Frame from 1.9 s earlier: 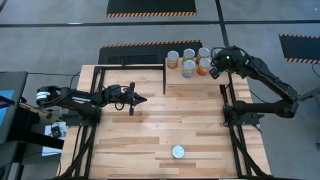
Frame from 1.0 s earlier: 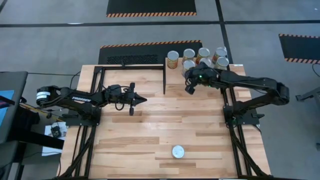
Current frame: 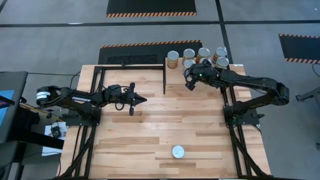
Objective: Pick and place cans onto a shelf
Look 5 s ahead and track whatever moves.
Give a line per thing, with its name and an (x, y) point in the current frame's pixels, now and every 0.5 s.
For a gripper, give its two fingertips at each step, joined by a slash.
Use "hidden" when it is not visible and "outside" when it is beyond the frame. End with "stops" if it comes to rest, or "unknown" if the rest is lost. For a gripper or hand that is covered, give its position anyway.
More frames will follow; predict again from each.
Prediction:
yellow-labelled can: (178, 151) (178, 151) (178, 151) (178, 151) (178, 151) (178, 151) (178, 151) (177, 149) (174, 136) (173, 118) (173, 90)
robot's left gripper: (147, 100)/(147, 100) (147, 100)/(147, 100) (146, 105)/(146, 105) (144, 110)/(144, 110) (145, 109)/(145, 109) stops
robot's right gripper: (189, 71)/(189, 71) (186, 92)/(186, 92) (173, 128)/(173, 128) (177, 154)/(177, 154) (180, 165)/(180, 161) (179, 161)/(179, 155) (178, 159)/(178, 154) (178, 160)/(178, 155) (177, 152)/(177, 152) (172, 114)/(172, 114) (174, 77)/(174, 77)

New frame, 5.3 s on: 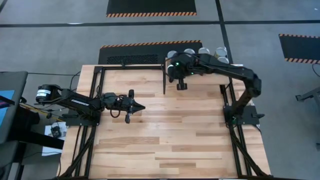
robot's left gripper: (145, 107)/(145, 108) (145, 107)/(145, 108) (145, 107)/(145, 108) (145, 107)/(145, 108) (145, 107)/(145, 108) (145, 107)/(145, 107) (145, 104)/(145, 105) (142, 98)/(142, 98) (134, 99)/(134, 100) (126, 96)/(126, 97) (124, 95)/(124, 96)
robot's right gripper: (172, 74)/(172, 74) (172, 73)/(172, 72) (172, 73)/(172, 71) (173, 71)/(173, 68) (170, 67)/(170, 66) (173, 82)/(173, 82) (184, 93)/(184, 93) (194, 95)/(194, 95) (199, 94)/(199, 94) (202, 90)/(202, 90) (204, 86)/(204, 86)

